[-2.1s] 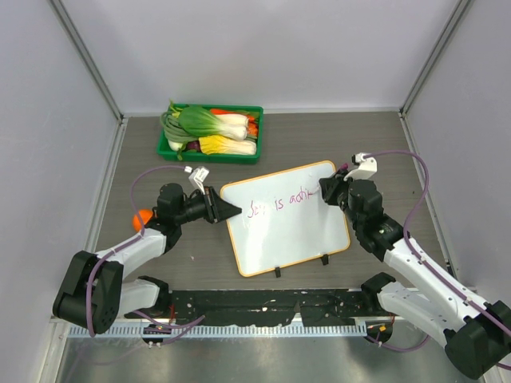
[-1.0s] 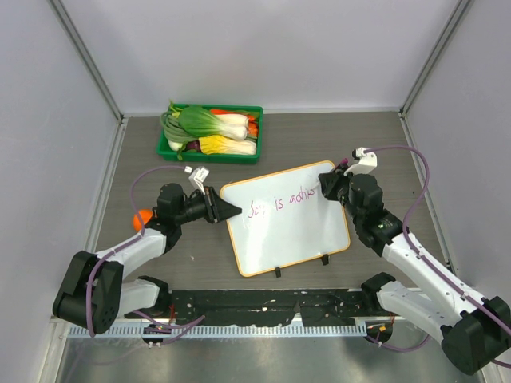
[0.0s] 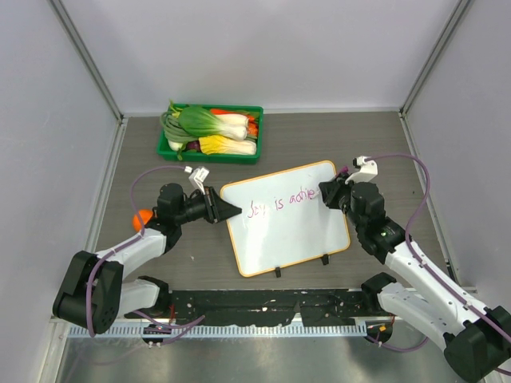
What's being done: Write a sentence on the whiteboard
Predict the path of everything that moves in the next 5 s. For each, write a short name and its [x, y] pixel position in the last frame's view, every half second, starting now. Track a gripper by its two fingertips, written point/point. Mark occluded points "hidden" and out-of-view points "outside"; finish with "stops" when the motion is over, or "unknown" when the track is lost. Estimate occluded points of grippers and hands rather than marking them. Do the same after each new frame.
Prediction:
white marker with magenta cap: [328, 183] [330, 181] [333, 179] [333, 176] [332, 174] [333, 174] [334, 177] [336, 183] [336, 180] [337, 176] [339, 176]
robot's right gripper: [322, 184]/[326, 185] [325, 182]/[329, 183] [327, 179]/[331, 180] [326, 177]/[330, 177] [325, 175]/[329, 175] [326, 174]/[330, 175] [327, 178]/[332, 178] [329, 184]/[333, 185] [330, 180]/[334, 181] stops

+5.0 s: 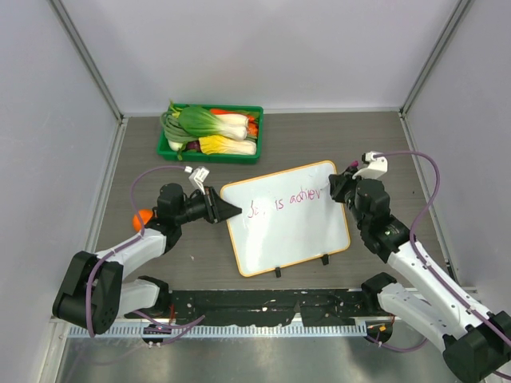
white marker with magenta cap: [339, 176] [339, 177] [339, 177] [339, 176] [339, 175] [338, 179] [340, 181] [344, 180] [345, 179] [345, 176] [349, 177]
robot's right gripper: [332, 176]/[336, 177] [331, 178]/[336, 179] [335, 177]/[339, 178] [334, 176]/[338, 177] [333, 174]/[337, 175] [331, 179]/[335, 180] [333, 183]/[337, 183] [337, 181]/[341, 182] [339, 180]/[343, 181] [338, 177]/[343, 178] [344, 177]/[348, 178]

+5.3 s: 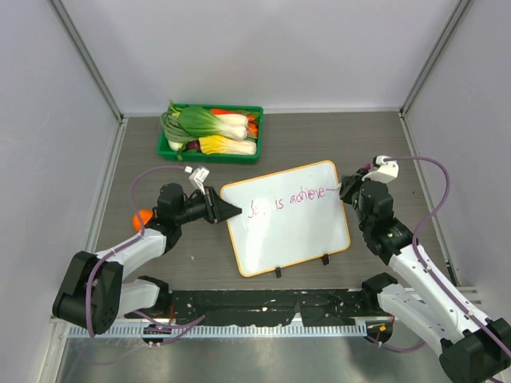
white marker with magenta cap: [351, 177] [335, 182] [312, 195] [303, 202] [303, 204] [304, 205] [307, 203] [312, 201] [311, 202] [311, 202] [312, 207]
robot's right gripper: [345, 178]/[349, 179] [328, 179]/[332, 179] [304, 196]/[307, 195] [294, 203]/[297, 202] [294, 207]/[298, 206] [296, 206]/[300, 205] [299, 204]/[303, 203] [304, 201]/[308, 200] [303, 202]/[307, 202] [304, 203]/[307, 202] [304, 208]/[308, 208]

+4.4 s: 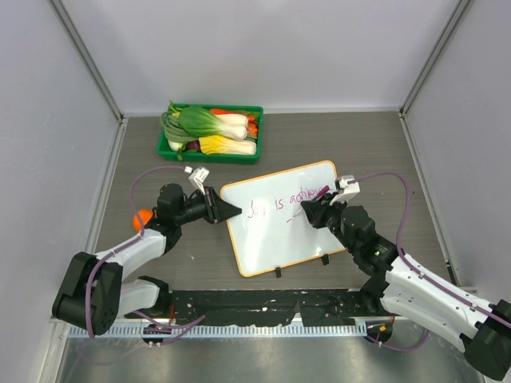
white marker with magenta cap: [311, 202] [312, 207] [312, 204] [313, 202] [315, 204] [316, 203] [316, 200] [319, 200] stops
robot's right gripper: [304, 202]/[307, 202] [304, 208]/[308, 207] [304, 207]/[308, 206] [307, 201]/[310, 201] [308, 203]/[312, 202] [308, 205]/[312, 204] [309, 200]/[313, 200] [312, 200]/[316, 200] stops

